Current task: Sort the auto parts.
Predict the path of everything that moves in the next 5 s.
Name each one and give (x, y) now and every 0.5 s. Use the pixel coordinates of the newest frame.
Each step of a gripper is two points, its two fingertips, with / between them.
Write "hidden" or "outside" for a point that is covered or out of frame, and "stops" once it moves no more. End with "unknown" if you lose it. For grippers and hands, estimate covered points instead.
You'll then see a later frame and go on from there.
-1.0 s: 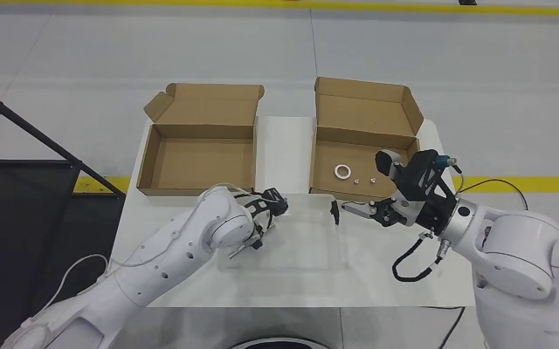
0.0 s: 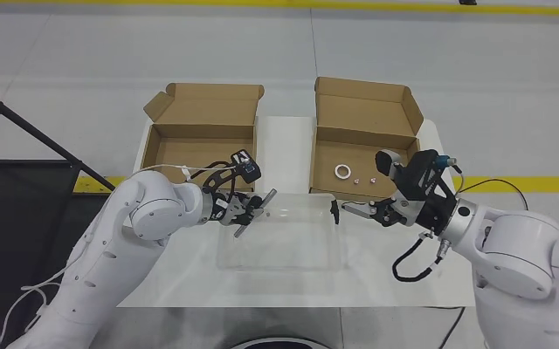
silver metal rod: (255, 213) (255, 213) (255, 213) (252, 196) (248, 175) (224, 160) (204, 154) (205, 161) (211, 164) stops
robot's left gripper: (261, 207)/(262, 209) (261, 207)/(262, 209) (261, 207)/(262, 209) (263, 207)/(264, 208) (252, 168)/(253, 169) (225, 151)/(227, 151) (206, 149)/(208, 149) (207, 155)/(208, 156) (206, 152)/(221, 159) (193, 136)/(230, 151) (160, 137)/(208, 149)
robot's right gripper: (342, 208)/(379, 153) (342, 208)/(379, 153) (342, 208)/(379, 153) (342, 208)/(379, 153) (342, 208)/(379, 153) (342, 208)/(379, 153) (342, 208)/(379, 153) (342, 208)/(379, 153) (342, 208)/(379, 153) (347, 200)/(389, 147) (389, 167)/(450, 131)

